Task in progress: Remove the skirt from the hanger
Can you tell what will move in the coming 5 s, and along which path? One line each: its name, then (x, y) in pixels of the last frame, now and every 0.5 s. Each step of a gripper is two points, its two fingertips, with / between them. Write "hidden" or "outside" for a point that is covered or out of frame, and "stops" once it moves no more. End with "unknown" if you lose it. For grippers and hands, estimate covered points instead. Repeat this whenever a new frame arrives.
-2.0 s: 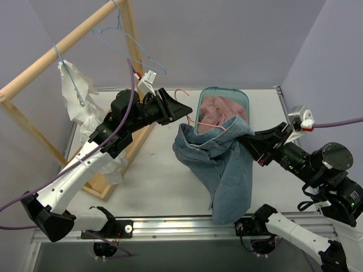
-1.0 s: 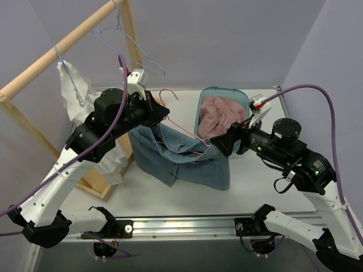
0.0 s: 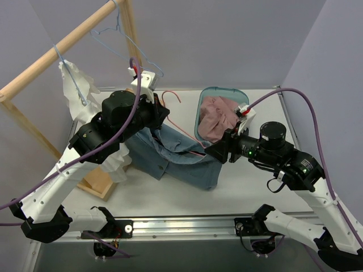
blue denim skirt: (173, 155) (174, 155) (171, 149) (171, 151) (213, 105) (227, 88) (227, 85) (226, 83) (225, 92) (223, 108) (223, 120)
pink wire hanger: (174, 131) (176, 128) (178, 116) (181, 112) (173, 133) (173, 141) (174, 142) (176, 144) (175, 146) stops
robot's left gripper: (167, 110)/(167, 110) (164, 107)/(164, 107) (160, 91)/(160, 92) (163, 82)/(163, 82) (147, 103)/(147, 104) (163, 115)/(163, 115) (165, 115)/(165, 116) (167, 117)/(168, 117) (166, 120)/(166, 120) (166, 121)/(166, 121) (168, 121)/(168, 121)
robot's right gripper: (206, 149)/(211, 145) (218, 150)/(218, 150) (230, 159)/(230, 159) (195, 135)/(195, 135) (235, 43)/(235, 43) (240, 16)/(240, 16) outside (251, 5)/(251, 5) (230, 44)/(230, 44) (247, 73)/(247, 73) (221, 110)/(221, 110)

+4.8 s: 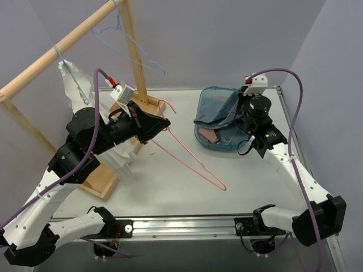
pink wire hanger: (176, 148) (176, 149) (175, 150) (172, 145) (173, 140) (177, 133) (181, 129) (183, 125) (174, 121) (150, 102) (125, 82)
robot's left gripper: (169, 121)/(169, 121) (168, 122)/(168, 122) (169, 124)/(169, 124) (166, 118)/(166, 118) (165, 115)/(165, 115) (171, 109)/(171, 109) (176, 104)/(176, 104) (162, 102)/(182, 110) (136, 109)/(156, 119) (149, 154)/(163, 160) (150, 162)/(163, 166)
robot's right gripper: (241, 91)/(241, 91) (207, 126)/(207, 126) (207, 112)/(226, 114) (218, 124)/(236, 120) (219, 159)/(225, 150) (215, 163)/(220, 154) (211, 163)/(211, 163) (216, 157)/(216, 157) (208, 147)/(208, 147) (168, 118)/(168, 118) (150, 90)/(150, 90)

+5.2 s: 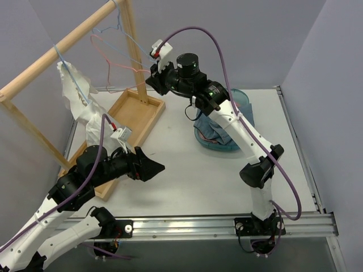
pink wire hanger: (118, 71) (111, 53) (112, 50) (112, 52) (111, 53) (110, 54) stops
white ruffled skirt: (96, 119) (96, 119) (96, 119) (96, 119) (96, 119) (96, 119) (96, 119) (90, 117) (92, 117) (72, 113) (69, 115)
blue wire hanger: (78, 87) (78, 87) (78, 87) (78, 87) (78, 87) (78, 87) (78, 87) (76, 87) (77, 87) (64, 94) (55, 92)
robot's left gripper: (151, 162)/(164, 166) (152, 162)/(165, 167) (153, 161)/(166, 166) (154, 162)/(167, 167) (156, 162)/(168, 170) (155, 176)/(167, 183) (149, 190)/(161, 195) (146, 194)/(161, 196) (146, 196)/(161, 198) stops
robot's right gripper: (145, 80)/(145, 80) (140, 64)/(140, 64) (142, 62)/(142, 62) (145, 63)/(145, 63) (148, 85)/(164, 70) (122, 99)/(141, 83) (102, 117)/(118, 102) (87, 136)/(103, 116) (82, 132)/(99, 112) (91, 127)/(91, 126) (88, 116)/(88, 116)

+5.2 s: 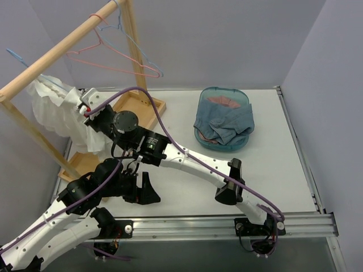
white ruffled skirt: (71, 117) (113, 124) (149, 135) (189, 147) (204, 158) (203, 158) (201, 155) (190, 154) (170, 149) (156, 153) (151, 156)
blue wire hanger: (53, 88) (102, 98) (140, 110) (176, 114) (191, 124) (190, 125) (189, 122) (185, 121) (172, 120) (163, 114) (161, 116)
robot's left gripper: (147, 196)/(160, 199) (145, 192)/(156, 198) (145, 175)/(153, 185) (141, 122)/(159, 127) (161, 111)/(180, 115) (168, 107)/(186, 110) (177, 107)/(186, 109) (176, 101)/(178, 102) (163, 104)/(165, 105) (160, 105)/(161, 105) (154, 108)/(155, 108)
robot's right gripper: (81, 103)/(81, 103) (115, 95)/(115, 95) (149, 112)/(149, 112) (218, 123)/(218, 123) (224, 134)/(224, 134) (223, 134)/(223, 134) (225, 132)/(225, 132) (209, 140)/(222, 129) (203, 146)/(217, 135) (189, 141)/(199, 136) (185, 108)/(197, 105)

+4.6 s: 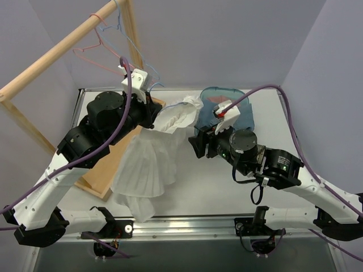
white ruffled skirt: (154, 155) (150, 156) (147, 157) (146, 157) (147, 157) (157, 151) (161, 151) (171, 168) (191, 164) (219, 121) (226, 90)
blue wire hanger: (162, 114) (160, 116) (158, 118) (158, 119) (159, 122) (161, 124) (164, 113) (174, 88) (175, 70) (170, 107) (169, 146)
robot's left gripper: (160, 105)/(160, 105) (153, 108)/(153, 108) (153, 110)/(154, 110) (153, 112)/(154, 112) (153, 113)/(154, 113) (157, 119)/(157, 120) (146, 117)/(146, 118) (154, 83)/(154, 83) (152, 68)/(153, 68) (123, 108)/(123, 108) (160, 134)/(161, 134)
robot's right gripper: (190, 137)/(201, 131) (185, 109)/(195, 106) (191, 105)/(200, 103) (185, 108)/(192, 105) (190, 109)/(190, 109) (201, 100)/(201, 100) (200, 106)/(200, 106) (194, 130)/(194, 130) (200, 123)/(200, 123) (250, 47)/(250, 47) (239, 26)/(239, 26)

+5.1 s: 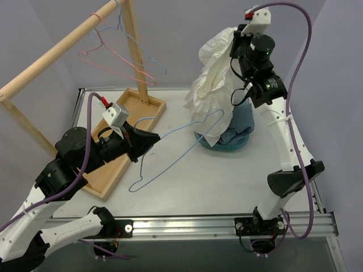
white ruffled skirt: (217, 88) (235, 94) (247, 100) (232, 106) (229, 121) (226, 125) (226, 124) (226, 122) (225, 120) stops
blue wire hanger: (169, 150) (167, 152) (166, 153) (167, 152) (169, 154) (171, 157) (172, 158) (172, 158) (171, 160) (163, 165) (162, 172)
robot's left gripper: (159, 136)/(159, 136) (155, 139)/(156, 139) (157, 139)/(157, 140) (159, 139)/(159, 139) (161, 140)/(161, 140) (164, 142)/(164, 142) (165, 143)/(166, 144) (168, 142)/(168, 142) (164, 144)/(165, 144) (162, 148)/(162, 149) (162, 159)/(162, 159)
robot's right gripper: (236, 32)/(236, 32) (251, 48)/(251, 48) (258, 38)/(258, 38) (232, 57)/(232, 57) (235, 91)/(235, 91) (214, 120)/(222, 122) (216, 95)/(236, 98) (227, 125)/(227, 125) (221, 130)/(221, 130) (220, 95)/(242, 98) (213, 141)/(224, 134)

